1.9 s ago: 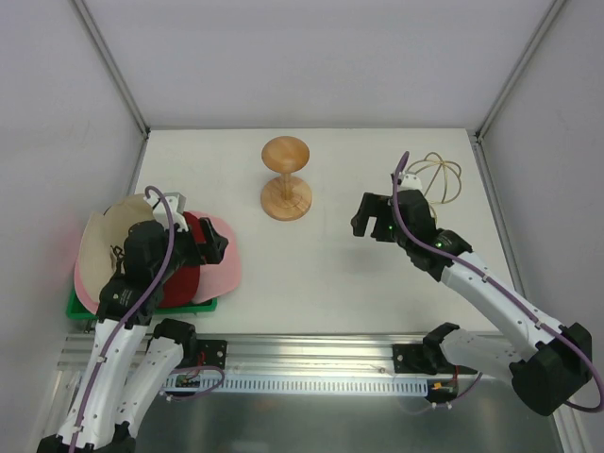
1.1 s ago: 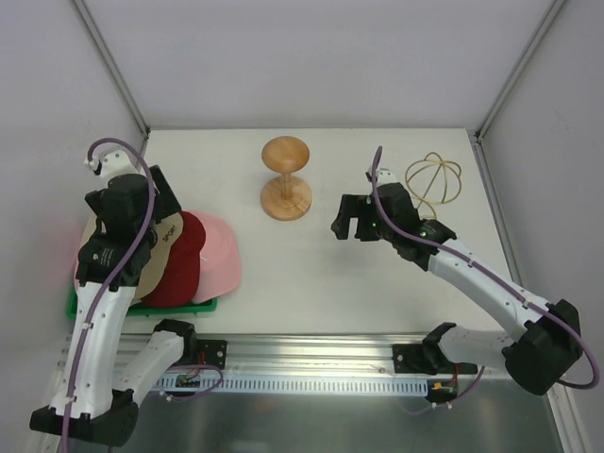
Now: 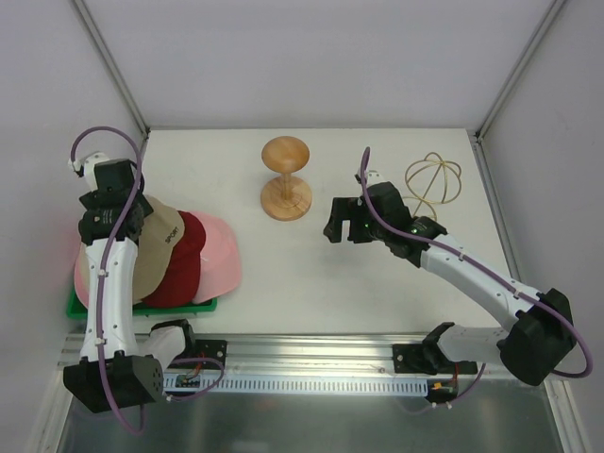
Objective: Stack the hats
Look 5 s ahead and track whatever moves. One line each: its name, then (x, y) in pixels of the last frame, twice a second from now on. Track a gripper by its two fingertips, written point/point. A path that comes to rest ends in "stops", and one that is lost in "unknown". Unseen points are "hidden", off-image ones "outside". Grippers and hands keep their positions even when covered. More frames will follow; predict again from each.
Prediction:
tan baseball cap: (143, 243) (143, 243) (146, 226) (143, 204) (166, 182) (223, 165) (321, 152) (401, 144) (416, 162) (430, 180) (440, 192)
robot's left gripper: (115, 221)/(134, 209) (124, 216)/(125, 215) (117, 204)/(118, 204) (104, 190)/(106, 189) (126, 158)/(128, 158) (189, 142)/(191, 141) (294, 123)/(295, 123) (387, 119)/(388, 119) (425, 162)/(426, 163) (419, 177)/(423, 179) (404, 180)/(425, 193)
robot's right gripper: (325, 231)/(354, 229) (323, 232)/(353, 230) (318, 227)/(347, 225) (313, 221)/(343, 218) (322, 212)/(353, 209) (348, 181)/(381, 182) (456, 121)/(486, 144) (472, 123)/(496, 151) (472, 132)/(494, 161) (465, 140)/(487, 168) (465, 153)/(486, 181)

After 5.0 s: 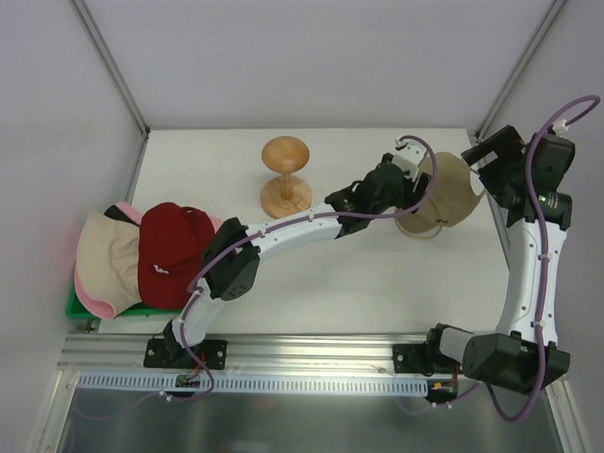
red baseball cap: (175, 255) (175, 255) (175, 255) (175, 255) (176, 253) (176, 251) (177, 248) (177, 232) (222, 201) (325, 170) (412, 168)
robot's left gripper: (403, 179)/(425, 192) (356, 165)/(387, 180) (172, 198)/(204, 186) (145, 237)/(170, 223) (153, 228)/(172, 217) (161, 225)/(168, 221) (162, 218)/(164, 216) (150, 202)/(153, 201) (175, 171)/(177, 170) (302, 138)/(304, 138) (412, 125)/(414, 125)
robot's right gripper: (465, 154)/(487, 181) (463, 157)/(486, 184) (376, 176)/(407, 184) (339, 192)/(372, 193) (337, 193)/(370, 195) (337, 196)/(369, 197) (337, 197)/(369, 197) (336, 192)/(369, 193) (360, 164)/(395, 167) (436, 145)/(469, 162) (480, 135)/(506, 163)

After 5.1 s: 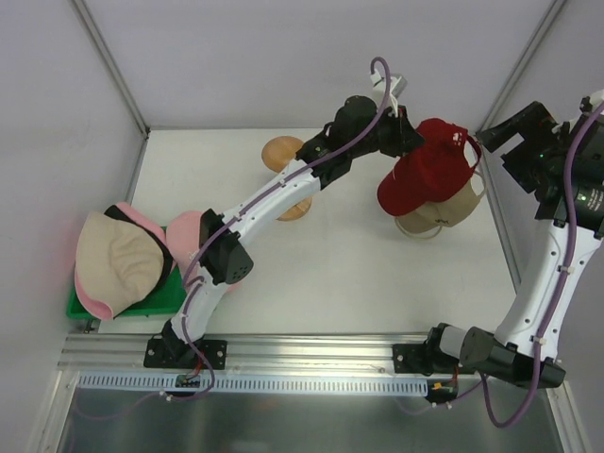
red baseball cap: (429, 168) (432, 183) (434, 189) stops
robot's left gripper: (422, 138)/(424, 139) (431, 159)/(433, 160) (421, 170)/(423, 170) (421, 170)/(426, 171) (418, 170)/(431, 174) (410, 167)/(430, 174) (390, 151)/(413, 159) (344, 155)/(371, 160) (193, 203)/(219, 191) (173, 227)/(196, 216) (179, 223)/(196, 215)
robot's right gripper: (481, 135)/(507, 163) (473, 152)/(497, 179) (473, 168)/(497, 194) (476, 180)/(497, 204) (478, 189)/(497, 213) (477, 193)/(496, 217) (480, 181)/(499, 207) (491, 167)/(511, 197) (404, 175)/(436, 187) (373, 196)/(405, 201) (373, 196)/(405, 201)

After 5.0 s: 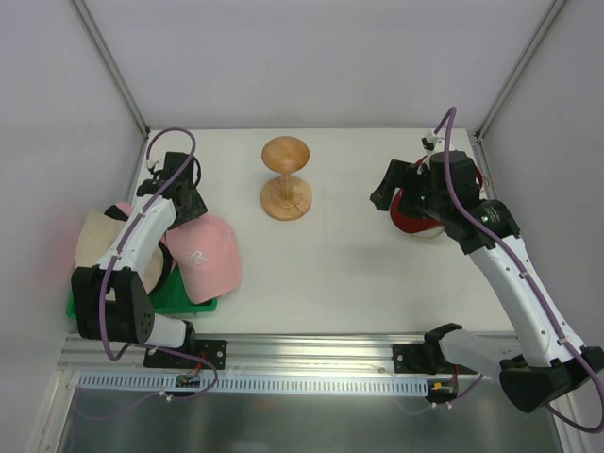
pink baseball cap: (205, 256) (206, 256) (205, 240) (209, 207) (289, 169) (392, 145) (423, 168) (432, 178) (432, 182) stops
robot's left gripper: (178, 223)/(196, 215) (187, 221)/(191, 219) (184, 207)/(189, 205) (183, 175)/(188, 173) (268, 129)/(273, 131) (382, 108)/(385, 110) (413, 138)/(415, 140) (427, 150)/(428, 153) (426, 156)/(428, 159) (428, 164)/(432, 169) (427, 167)/(432, 173)
robot's right gripper: (373, 196)/(405, 201) (373, 195)/(404, 200) (372, 191)/(404, 196) (375, 171)/(408, 175) (442, 126)/(467, 147) (480, 105)/(492, 135) (484, 103)/(495, 134) (478, 108)/(490, 138) (477, 117)/(493, 146) (480, 145)/(497, 171) (479, 172)/(494, 190)

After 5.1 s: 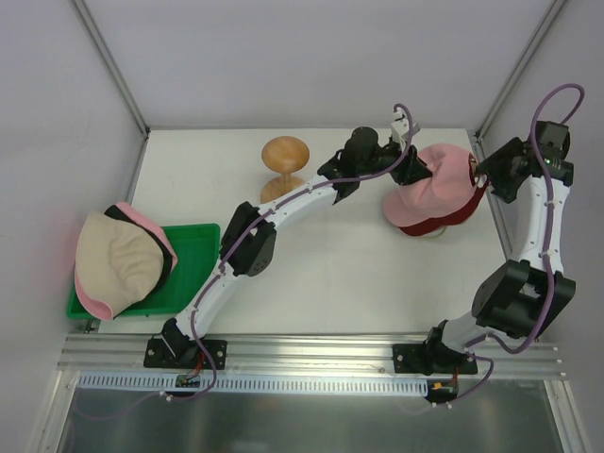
robot's left gripper: (427, 167)/(432, 174) (422, 167)/(431, 178) (412, 166)/(423, 178) (401, 158)/(413, 170) (405, 160)/(415, 169) (411, 173)/(419, 182) (408, 175)/(417, 185) (392, 160)/(406, 173) (244, 165)/(271, 165) (132, 240)/(161, 222) (137, 260)/(163, 249)
robot's right gripper: (479, 173)/(493, 190) (479, 184)/(493, 200) (481, 185)/(494, 201) (479, 183)/(493, 201) (473, 180)/(490, 203) (475, 176)/(493, 202) (477, 173)/(496, 200) (488, 162)/(506, 191) (407, 168)/(437, 182) (314, 208)/(345, 204) (304, 224)/(333, 219)

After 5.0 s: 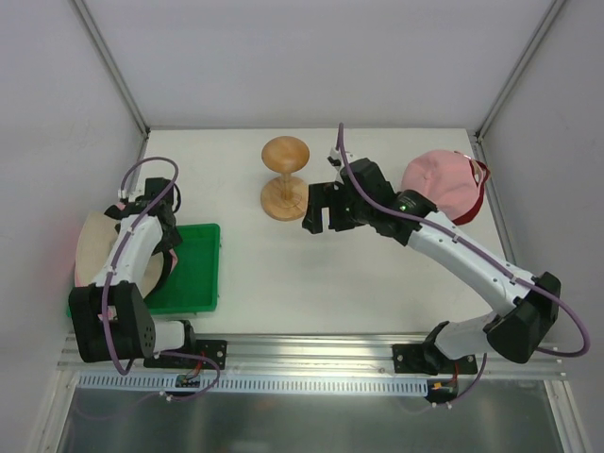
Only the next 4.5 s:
cream bucket hat: (118, 261) (118, 261) (115, 254) (115, 226) (162, 168) (251, 136) (290, 129) (282, 158) (280, 162) (279, 165)
robot's left gripper: (138, 261)/(163, 249) (145, 263)/(159, 259) (145, 251)/(146, 250) (140, 214)/(141, 214) (181, 166)/(183, 166) (274, 119)/(276, 118) (304, 115)/(305, 115) (291, 138)/(292, 138) (280, 143)/(282, 142) (280, 148)/(289, 145)
robot's right gripper: (304, 224)/(333, 219) (304, 227)/(332, 223) (306, 225)/(334, 222) (302, 217)/(329, 214) (303, 196)/(332, 192) (334, 173)/(364, 173) (350, 168)/(381, 171) (352, 172)/(382, 174) stops

